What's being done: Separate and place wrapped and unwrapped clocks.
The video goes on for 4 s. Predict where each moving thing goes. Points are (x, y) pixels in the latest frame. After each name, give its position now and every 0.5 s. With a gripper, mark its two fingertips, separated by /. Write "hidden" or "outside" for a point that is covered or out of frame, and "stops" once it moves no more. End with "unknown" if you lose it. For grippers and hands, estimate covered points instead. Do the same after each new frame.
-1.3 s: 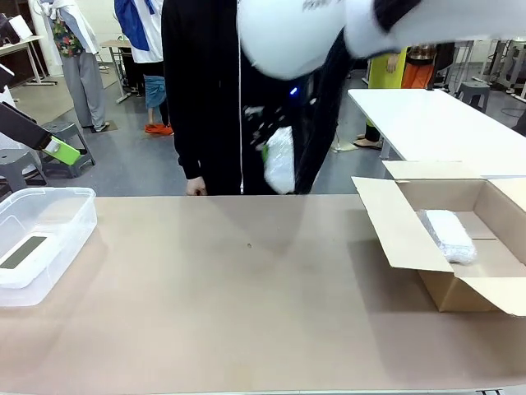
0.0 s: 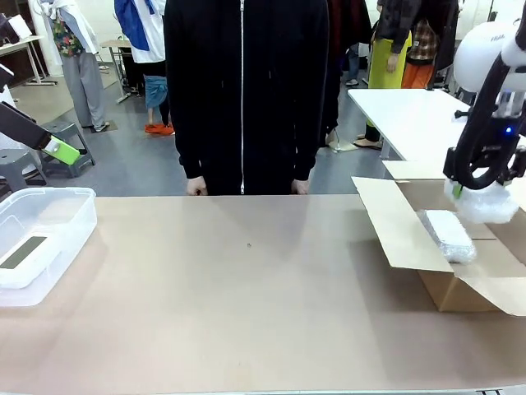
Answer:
bubble-wrapped clock: (482, 198) (482, 214) (482, 229) (484, 250) (494, 270) stops
robot's right gripper: (493, 199)/(456, 199) (483, 220)/(448, 216) (491, 216)/(449, 209) (495, 205)/(451, 199) (490, 189)/(445, 184) (521, 134)/(469, 132) outside/(476, 122) stops

